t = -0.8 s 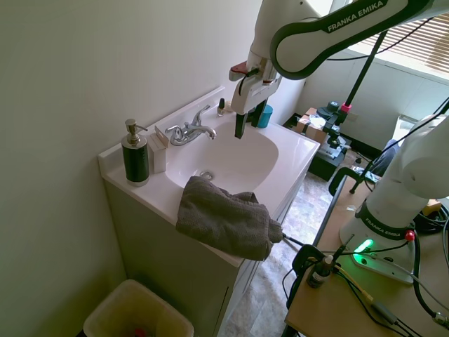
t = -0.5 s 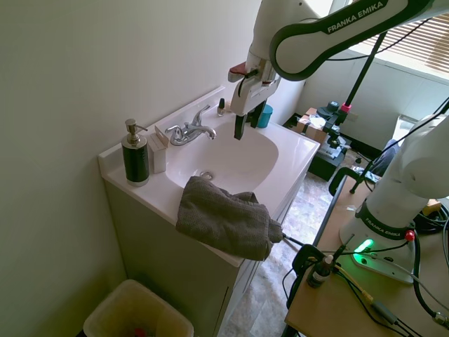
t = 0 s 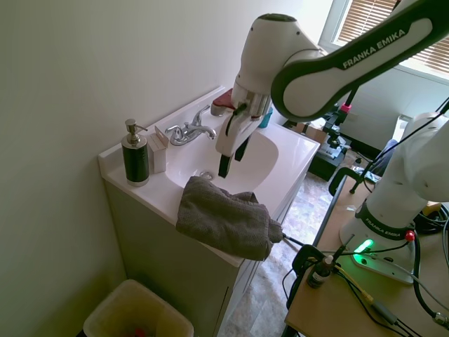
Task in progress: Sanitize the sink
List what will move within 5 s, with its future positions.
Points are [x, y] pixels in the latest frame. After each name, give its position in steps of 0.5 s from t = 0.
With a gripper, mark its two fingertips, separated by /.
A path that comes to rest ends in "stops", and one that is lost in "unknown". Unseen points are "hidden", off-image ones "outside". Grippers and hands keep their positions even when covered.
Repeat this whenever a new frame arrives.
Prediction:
gray folded towel: [226, 218] [226, 218] [227, 218] [229, 215] [229, 210] [226, 197] [230, 187] [239, 180] [245, 167] [243, 158] [241, 156]
gripper: [238, 159]/[224, 175] [232, 198]/[216, 217] [230, 205]/[215, 225] [231, 205]/[217, 222] [227, 200]/[218, 207] [223, 195]/[217, 197] [231, 193]/[227, 196] [242, 181]/[239, 184] [246, 168]/[243, 171] [244, 160]/[241, 164] [242, 159]/[239, 162]

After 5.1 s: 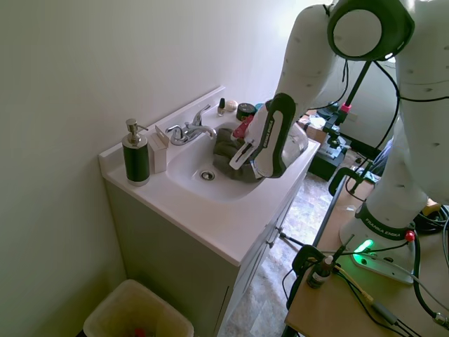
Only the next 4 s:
gray folded towel: [240, 156] [237, 163] [231, 172] [225, 181] [220, 188] [227, 188] [228, 199] [229, 209] [229, 218]
gripper: [242, 160]/[239, 163] [239, 169]/[236, 172] [232, 182]/[228, 185] [224, 192]/[220, 195] [218, 196]/[213, 198] [227, 195]/[223, 197] [234, 189]/[231, 192] [231, 193]/[228, 198] [235, 177]/[229, 186]

